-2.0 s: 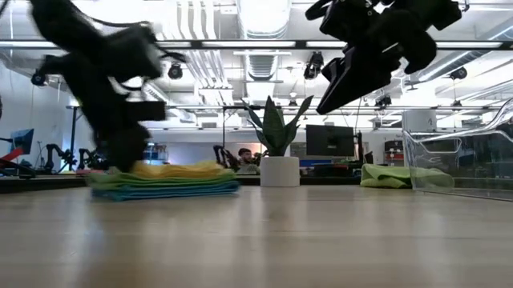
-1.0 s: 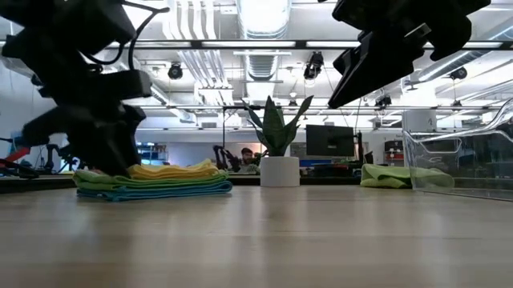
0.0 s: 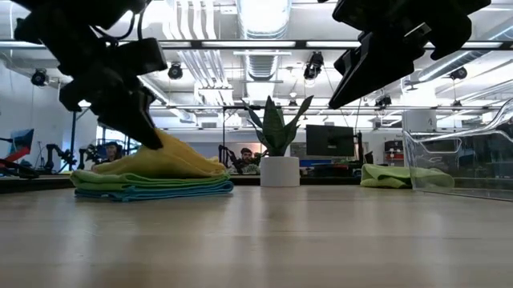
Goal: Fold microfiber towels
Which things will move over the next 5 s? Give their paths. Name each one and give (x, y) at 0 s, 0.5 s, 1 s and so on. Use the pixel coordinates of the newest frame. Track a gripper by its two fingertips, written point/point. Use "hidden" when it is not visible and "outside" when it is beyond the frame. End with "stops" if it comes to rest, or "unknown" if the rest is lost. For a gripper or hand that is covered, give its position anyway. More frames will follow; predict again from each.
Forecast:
yellow microfiber towel: (161, 159) (159, 167) (159, 170) (160, 169) (161, 168) (161, 168) (158, 168) stops
robot's left gripper: (160, 148)/(160, 148) (143, 180)/(142, 181) (146, 130)/(141, 130) (98, 181)/(100, 189) (107, 168)/(105, 172) (109, 175)/(108, 182) (124, 161)/(122, 164) (165, 179)/(162, 184) (182, 155)/(186, 156) (165, 185)/(175, 187) (171, 158)/(182, 159)
robot's right gripper: (335, 106)/(331, 108) (335, 107)/(331, 109) (278, 107)/(278, 108) (175, 170)/(175, 170) (192, 161)/(192, 161) (152, 171)/(152, 171) (175, 132)/(175, 132) (276, 72)/(276, 72) (333, 73)/(333, 73) (327, 55)/(327, 55) (395, 72)/(395, 72)

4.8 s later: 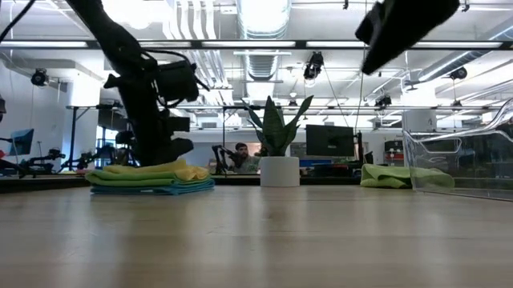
light green microfiber towel: (403, 177) (403, 177) (403, 177) (403, 177) (403, 177) (403, 177) (386, 172) (322, 153) (285, 141) (269, 151) (247, 135)
robot's left gripper: (160, 177)/(170, 182) (180, 157)/(192, 157) (206, 155)/(217, 150) (215, 116)/(226, 106) (201, 125)/(209, 115) (202, 124)/(209, 113) (202, 122)/(210, 113) (220, 105)/(230, 102) (259, 117)/(273, 128) (261, 100)/(262, 101) (242, 34)/(242, 34)
robot's right gripper: (366, 71)/(366, 71) (401, 60)/(401, 60) (394, 62)/(394, 62) (373, 80)/(378, 80) (381, 160)/(384, 156) (382, 177)/(384, 172) (379, 169)/(379, 168) (311, 72)/(311, 72) (301, 40)/(301, 40) (329, 66)/(328, 68) (311, 17)/(310, 32)

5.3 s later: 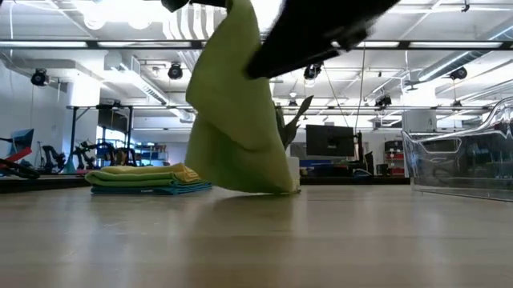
light green microfiber towel: (236, 112) (238, 110) (239, 108) (178, 82) (242, 103) (257, 113) (263, 116) (263, 115) (298, 81) (343, 38) (303, 126)
robot's left gripper: (245, 9)/(245, 9) outside outside outside outside (258, 19)/(258, 19) (256, 2)/(256, 2) outside outside outside (215, 51)/(215, 51)
robot's right gripper: (247, 76)/(263, 75) (190, 67)/(225, 63) (261, 78)/(263, 78) outside outside (278, 149)/(280, 124) (237, 112)/(259, 111) (227, 98)/(248, 96) (252, 73)/(252, 73) outside (351, 69)/(351, 69)

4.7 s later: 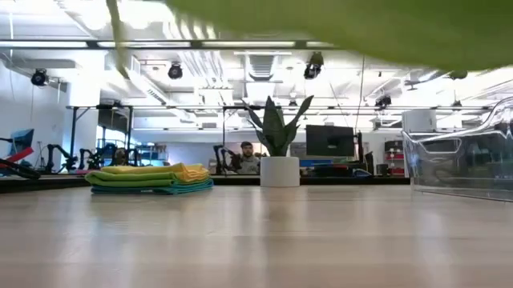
light green microfiber towel: (361, 21) (265, 196) (269, 201) (273, 202) (275, 202) (266, 204) (261, 198) (273, 200) (295, 199) (305, 198) (305, 198)
robot's left gripper: outside (204, 145)/(204, 145) (211, 163)/(209, 164) (236, 150)/(243, 149) (247, 180)/(257, 185) (233, 188)/(234, 188) (237, 158)/(237, 158) (238, 159)/(238, 159) (230, 148)/(230, 148) (230, 159)/(226, 164) (247, 171)/(237, 180)
robot's right gripper: outside (337, 153)/(337, 153) (337, 192)/(337, 192) (333, 191)/(333, 191) (335, 192)/(335, 192) (335, 193)/(335, 193) (346, 195)/(346, 195) (359, 196)/(359, 196) (348, 153)/(348, 153) (349, 159)/(349, 159) (349, 159)/(349, 159)

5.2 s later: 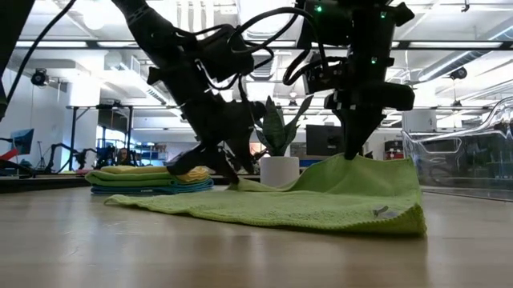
light green microfiber towel: (305, 198) (305, 198) (298, 192) (293, 180) (289, 176) (286, 179) (282, 187) (281, 192) (281, 195) (293, 193) (298, 177)
robot's left gripper: (249, 172)/(239, 182) (259, 170)/(252, 178) (245, 169)/(245, 169) (234, 156)/(234, 156) (204, 141)/(204, 141) (182, 157)/(182, 157) (180, 159)/(180, 159) (178, 161)/(178, 161) (185, 164)/(185, 164) (189, 202)/(189, 202) (243, 143)/(243, 143)
robot's right gripper: (349, 159)/(349, 159) (349, 159)/(349, 159) (350, 156)/(350, 156) (324, 147)/(324, 147) (347, 149)/(347, 149) (361, 175)/(361, 175) (348, 164)/(348, 164) (353, 166)/(353, 166) (296, 209)/(296, 209) (369, 212)/(369, 212) (390, 176)/(390, 176)

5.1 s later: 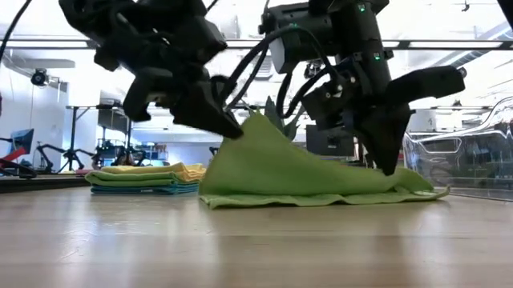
light green microfiber towel: (298, 174) (294, 171) (296, 174) (297, 176) (299, 177) (300, 183) (306, 186) (311, 190) (314, 192) stops
robot's left gripper: (242, 137)/(242, 137) (227, 130)/(227, 130) (216, 136)/(216, 136) (199, 159)/(199, 159) (221, 162)/(221, 162) (208, 169)/(208, 169) (206, 176)/(206, 176) (192, 174)/(185, 175) (235, 139)/(229, 136) (181, 49)/(180, 47) (124, 58)/(124, 58)
robot's right gripper: (390, 174)/(390, 174) (331, 146)/(331, 146) (323, 135)/(323, 135) (352, 145)/(352, 145) (341, 134)/(341, 134) (379, 171)/(379, 171) (386, 169)/(386, 169) (387, 163)/(377, 163) (379, 155)/(359, 152) (380, 36)/(374, 39) outside/(417, 0)

